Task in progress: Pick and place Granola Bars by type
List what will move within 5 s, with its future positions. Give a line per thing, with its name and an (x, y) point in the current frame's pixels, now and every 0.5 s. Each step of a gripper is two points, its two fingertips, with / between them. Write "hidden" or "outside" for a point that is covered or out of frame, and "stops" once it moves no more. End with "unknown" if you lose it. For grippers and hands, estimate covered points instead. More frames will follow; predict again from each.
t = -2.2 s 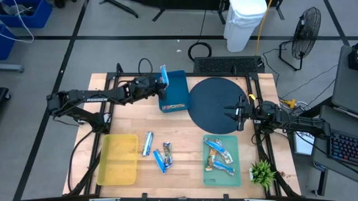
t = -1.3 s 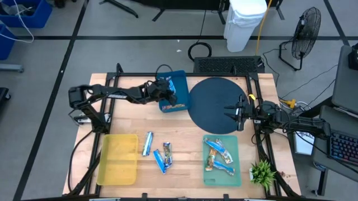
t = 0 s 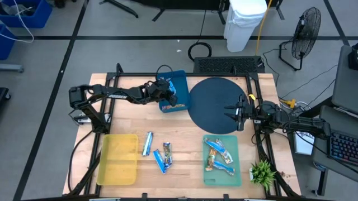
blue granola bar: (171, 86) (171, 88) (171, 89) (172, 91) (172, 94) stops
robot's left gripper: (174, 92)/(174, 92) (174, 92)/(175, 93) (174, 93)/(176, 94) (175, 93)/(176, 94) (173, 94)/(176, 96) (174, 97)/(178, 101) (175, 115)/(177, 120) (157, 134)/(162, 138) (149, 133)/(155, 137) (147, 137)/(153, 141) (148, 137)/(153, 140)

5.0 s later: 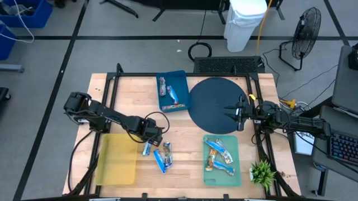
blue and silver granola bar: (148, 144) (144, 144) (140, 145) (128, 158) hidden hidden (123, 167) stops
robot's left gripper: (148, 138)/(153, 140) (156, 138)/(157, 138) (154, 132)/(154, 132) (128, 148)/(129, 148) (115, 159)/(118, 159) (124, 151)/(128, 153) (161, 136)/(164, 139) (172, 122)/(173, 125) (173, 147)/(174, 150) (174, 162)/(174, 163) (160, 133)/(160, 133)

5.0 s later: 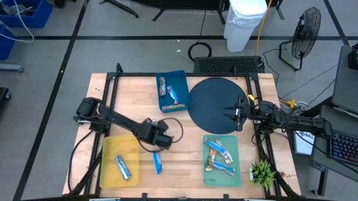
robot's left gripper: (160, 133)/(160, 133) (161, 137)/(161, 138) (156, 130)/(162, 132) (152, 131)/(158, 132) (149, 132)/(154, 133) (146, 133)/(152, 134) (144, 131)/(150, 132) (146, 132)/(152, 133) (152, 131)/(153, 131) (151, 132)/(152, 132) (128, 148)/(128, 148)

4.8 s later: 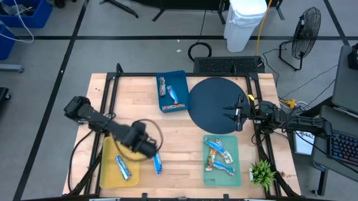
robot's left gripper: (137, 140)/(138, 141) (119, 157)/(120, 157) (120, 157)/(125, 157) (154, 155)/(157, 159) (157, 164)/(157, 165) (158, 148)/(158, 148) (155, 133)/(155, 133) (156, 142)/(156, 143) (159, 145)/(159, 145) (149, 152)/(149, 152) (165, 144)/(165, 144)

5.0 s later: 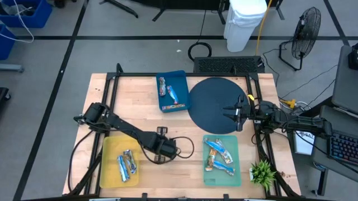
robot's left gripper: (165, 144)/(165, 144) (167, 141)/(167, 143) (166, 135)/(167, 140) (165, 131)/(166, 137) (165, 133)/(166, 137) (165, 134)/(165, 134) (151, 140)/(151, 140) (123, 154)/(123, 154) (123, 158)/(123, 158) (129, 153)/(130, 153) (136, 160)/(138, 161)

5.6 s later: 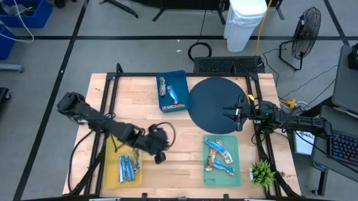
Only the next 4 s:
robot's left gripper: (169, 143)/(170, 145) (179, 128)/(180, 130) (161, 121)/(161, 123) (147, 117)/(147, 120) (143, 117)/(143, 120) stops

